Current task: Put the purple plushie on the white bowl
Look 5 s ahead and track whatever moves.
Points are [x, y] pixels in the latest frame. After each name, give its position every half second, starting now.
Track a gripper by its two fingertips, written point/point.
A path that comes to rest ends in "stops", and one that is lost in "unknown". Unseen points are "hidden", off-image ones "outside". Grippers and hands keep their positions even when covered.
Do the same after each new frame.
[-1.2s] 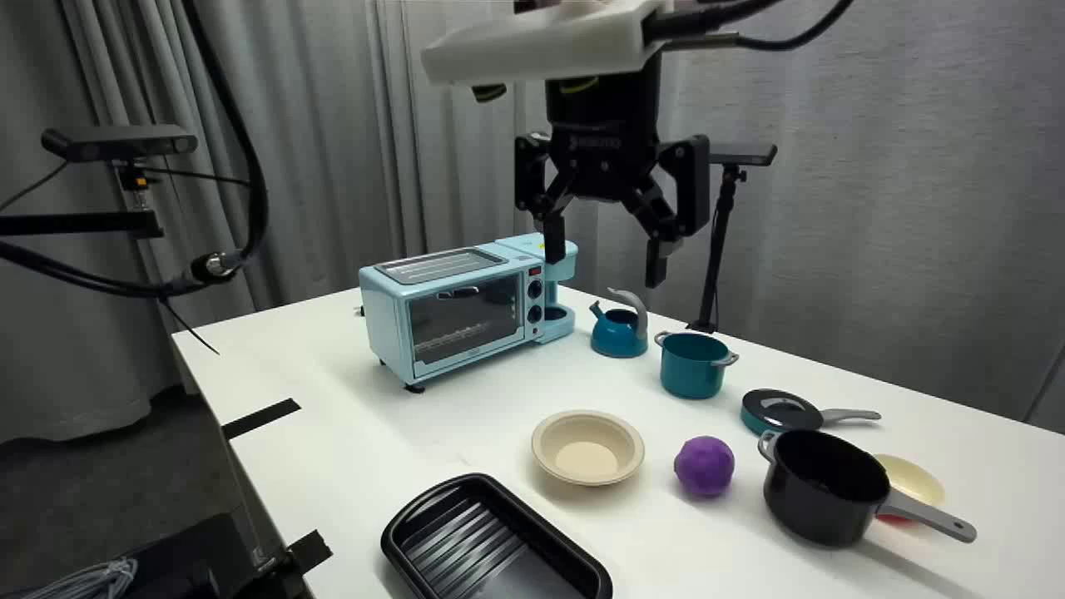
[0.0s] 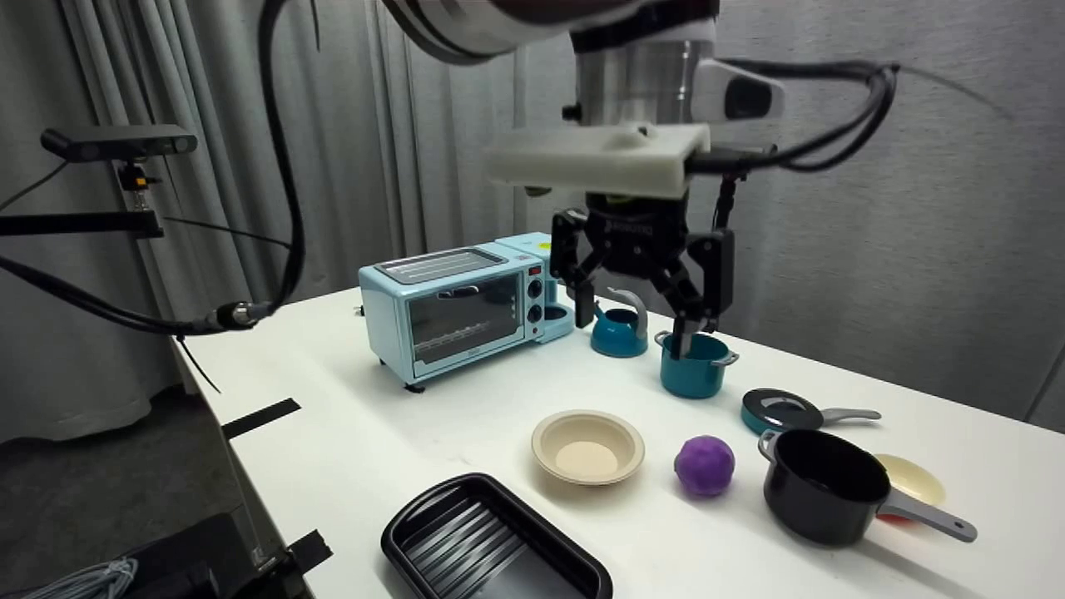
purple plushie: [704, 466] [704, 466] [704, 466] [705, 465] [722, 456] [730, 435] [701, 365] [631, 371] [593, 398] [589, 438] [592, 440]
black robot gripper: [584, 326]/[677, 356] [632, 378]/[714, 409] [666, 419]/[738, 451] [680, 441]/[744, 474] [714, 434]/[750, 454] [736, 416]/[748, 424] [708, 347]/[719, 354] [638, 353]/[650, 359] [603, 380]/[615, 386] [597, 417]/[610, 425] [584, 405]/[620, 429]

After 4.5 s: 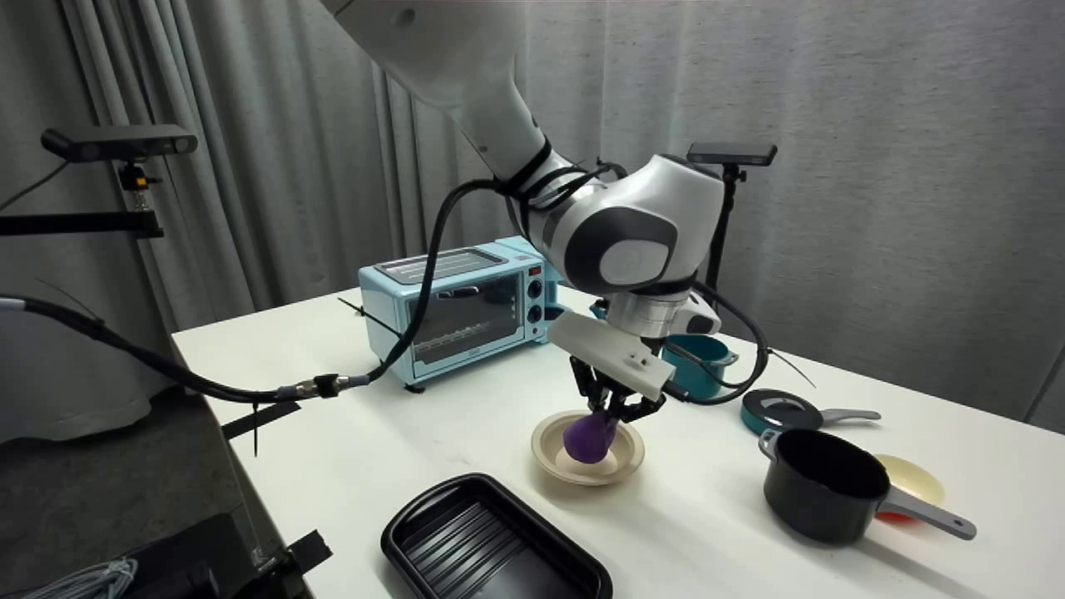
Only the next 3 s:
black robot gripper: [597, 418]/[609, 424] [585, 406]/[620, 429] [577, 390]/[632, 426] [595, 346]/[655, 381] [600, 329]/[666, 361] stops

